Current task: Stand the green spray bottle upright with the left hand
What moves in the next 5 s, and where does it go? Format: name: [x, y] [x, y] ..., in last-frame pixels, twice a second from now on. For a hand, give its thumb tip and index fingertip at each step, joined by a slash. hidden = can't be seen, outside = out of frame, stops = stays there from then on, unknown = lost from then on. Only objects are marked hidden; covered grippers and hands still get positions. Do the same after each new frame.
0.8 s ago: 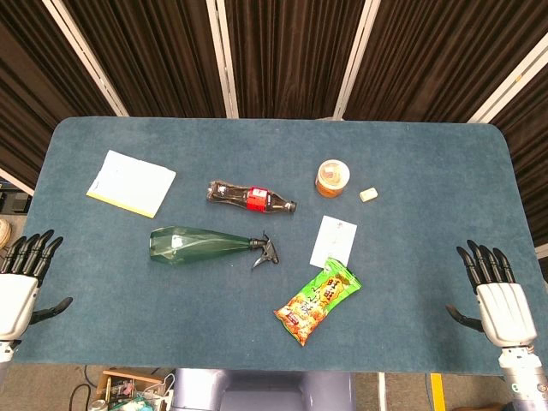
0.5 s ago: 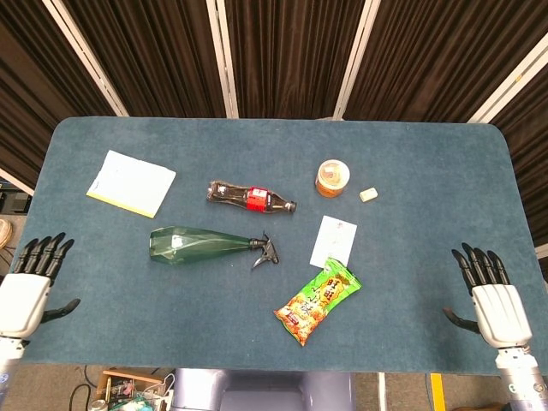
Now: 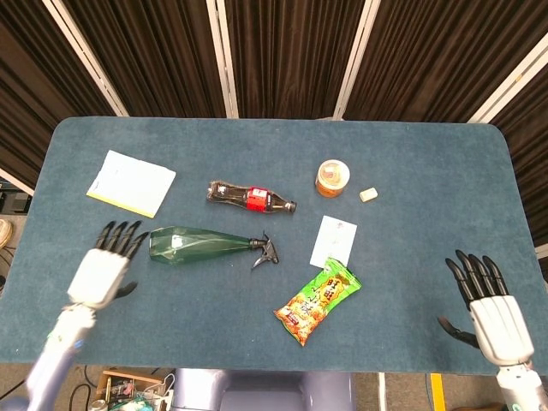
green spray bottle: [205, 246] [205, 246] [202, 236] [200, 228] [206, 225] [203, 228] [185, 238] [192, 253] [186, 267] [178, 274] [173, 276]
left robot hand: [136, 283]/[148, 233] [229, 254]/[241, 220] [225, 245]/[232, 211] [222, 237]/[226, 205] [225, 234]/[225, 207] [218, 229]/[196, 199] [198, 240]/[176, 213] [209, 262]/[194, 232] [202, 276]/[191, 246] [194, 282]/[186, 252] [187, 284]/[179, 253]
right robot hand: [439, 319]/[446, 259] [447, 336]/[459, 280] [447, 334]/[457, 276] [446, 334]/[453, 275] [437, 343]/[439, 283] [425, 349]/[420, 289] [424, 347]/[419, 287] [425, 347]/[422, 288] [423, 350]/[420, 290] stops

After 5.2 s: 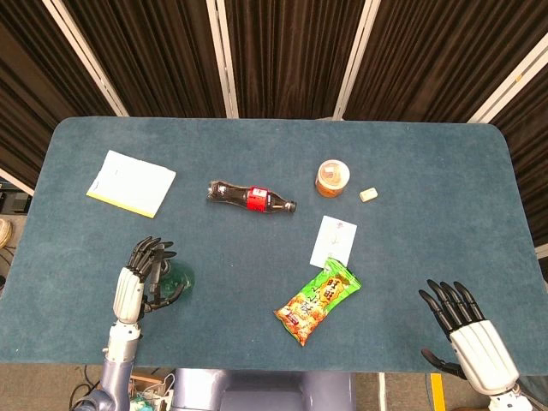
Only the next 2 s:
green spray bottle: [171, 276] [156, 273] [154, 271] stops
left robot hand: [183, 284]/[176, 253] [170, 291]/[154, 250] [166, 292]/[137, 242] [147, 299]/[117, 242] [122, 305]/[95, 249]
right robot hand: [422, 350]/[420, 291] [420, 349]/[416, 290] [420, 348]/[416, 289] [425, 340]/[425, 281] [432, 328]/[436, 269]

